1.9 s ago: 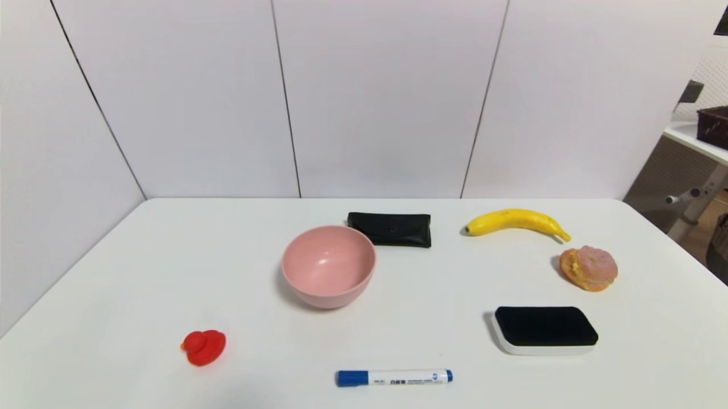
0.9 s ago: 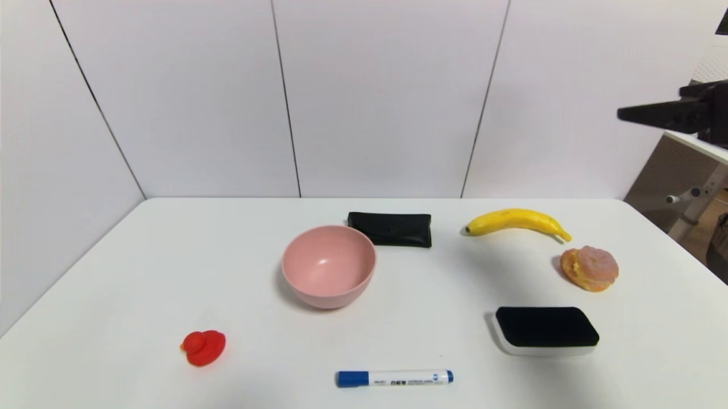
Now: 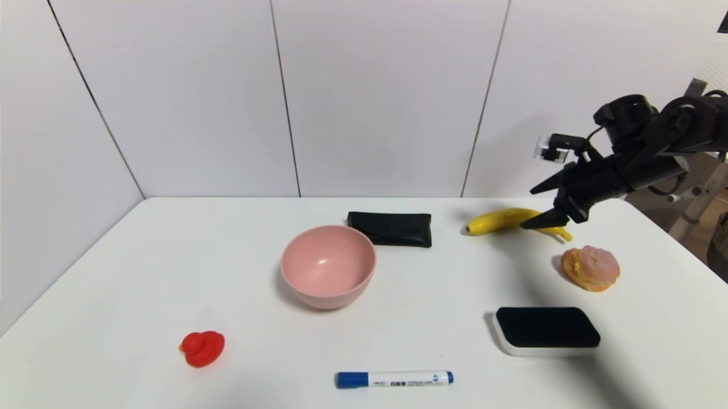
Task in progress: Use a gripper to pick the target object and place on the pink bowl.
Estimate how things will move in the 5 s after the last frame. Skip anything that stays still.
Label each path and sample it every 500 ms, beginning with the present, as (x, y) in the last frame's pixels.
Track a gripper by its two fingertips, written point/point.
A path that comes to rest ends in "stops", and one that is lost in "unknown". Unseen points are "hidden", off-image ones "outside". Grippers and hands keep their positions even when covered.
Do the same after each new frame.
yellow banana: (516, 222) (516, 222) (516, 222) (516, 222) (515, 224) (513, 224) (512, 214) (505, 182) (458, 174) (393, 204) (353, 234)
robot's right gripper: (522, 226)/(532, 194) (515, 230)/(530, 204) (513, 224)/(533, 203) (512, 232)/(530, 210) (508, 240)/(523, 216) (513, 233)/(519, 223) (515, 224)/(519, 217) (521, 190)/(526, 182) (457, 166)/(462, 157) (395, 221)/(397, 209) (358, 245)/(361, 232)

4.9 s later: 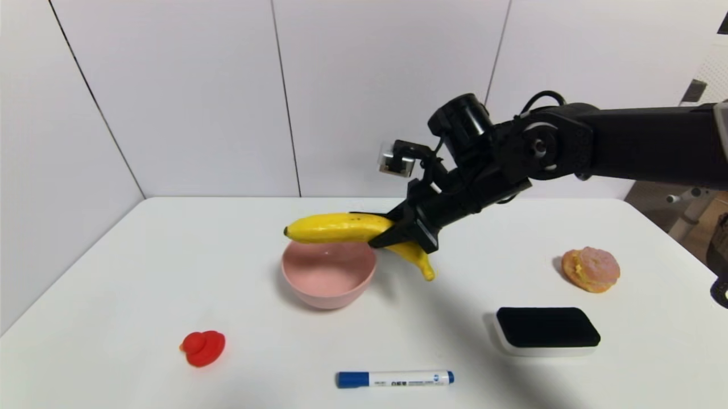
yellow banana: (361, 234) (332, 229) (305, 217) (297, 223) (303, 227) (310, 230) (311, 235) (313, 241) stops
robot's right gripper: (368, 245)/(371, 232) (342, 241)/(346, 229) (310, 228)/(316, 217) (310, 234)/(316, 223) (311, 233)/(317, 223) (318, 242)/(324, 232) (320, 245)/(325, 235) (317, 253)/(330, 228) (330, 215)/(349, 187) (445, 184)/(474, 169) (620, 268)/(681, 250)

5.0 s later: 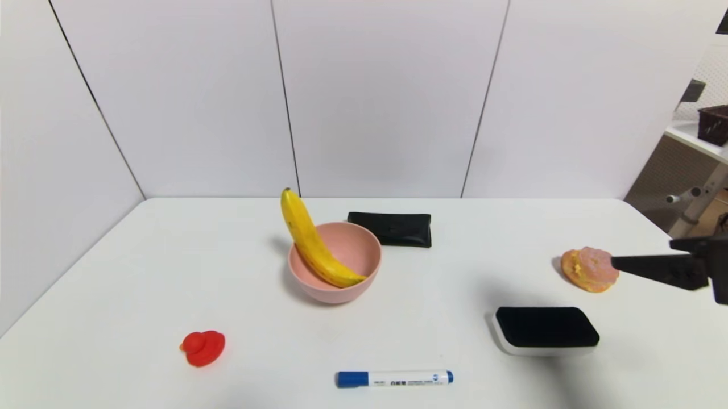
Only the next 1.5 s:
robot's right gripper: (620, 268)/(681, 250) (716, 386)/outside outside outside

